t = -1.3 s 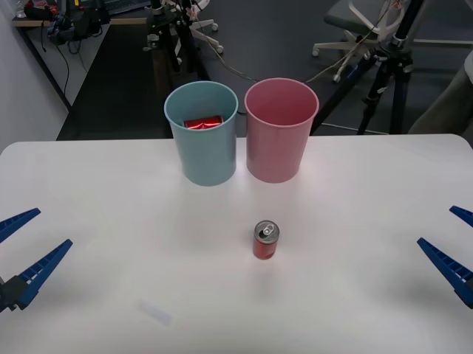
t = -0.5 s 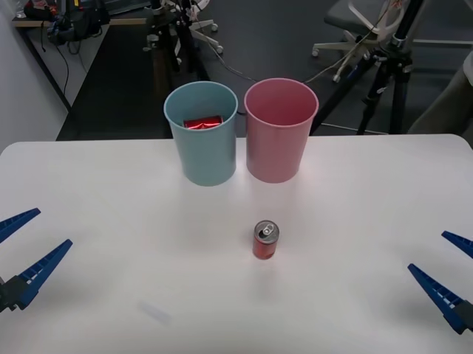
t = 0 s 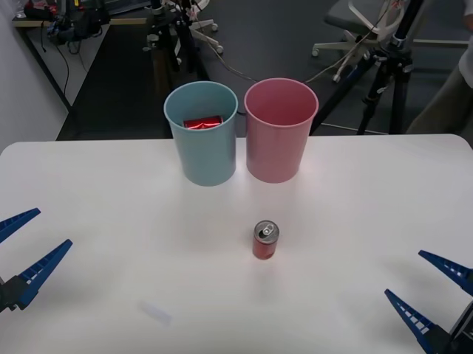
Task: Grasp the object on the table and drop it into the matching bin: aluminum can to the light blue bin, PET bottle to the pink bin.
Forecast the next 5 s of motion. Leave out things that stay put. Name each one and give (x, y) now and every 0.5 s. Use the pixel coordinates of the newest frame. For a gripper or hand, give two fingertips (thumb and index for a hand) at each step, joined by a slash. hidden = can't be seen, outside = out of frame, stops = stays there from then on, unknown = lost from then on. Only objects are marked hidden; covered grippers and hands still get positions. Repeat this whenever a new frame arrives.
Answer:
hand on the left: outside outside outside (461, 18)/(449, 38) (453, 16)/(443, 35) (446, 14)/(436, 33) (440, 11)/(430, 30) (437, 10)/(426, 29) stops
hand on the right: outside outside outside (469, 39)/(464, 46) (465, 34)/(458, 43) (461, 29)/(452, 39) (456, 24)/(446, 36) (451, 22)/(441, 33) stops
robot's right gripper: (388, 293)/(419, 257) (359, 298)/(386, 261) (324, 289)/(351, 254) (294, 279)/(322, 244) (276, 276)/(304, 242) (261, 266)/(291, 234) (250, 257)/(281, 227) (244, 250)/(276, 222) (239, 250)/(272, 221) (244, 246)/(268, 225) (256, 235)/(258, 232)

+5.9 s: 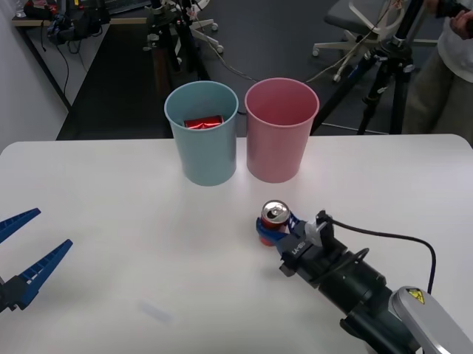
red aluminum can: (273, 223) (298, 191) (294, 149) (256, 109) (220, 80) (201, 66) (196, 66) (196, 80) (203, 109) (208, 128) (208, 128)
robot's right gripper: (262, 214)/(265, 212) (288, 181)/(290, 179) (293, 139)/(296, 137) (239, 96)/(242, 95) (206, 64)/(209, 63) (188, 56)/(191, 55) (183, 58)/(186, 57) (174, 63)/(195, 54) (164, 67)/(206, 49) (170, 65)/(213, 47) (210, 93)/(250, 69)

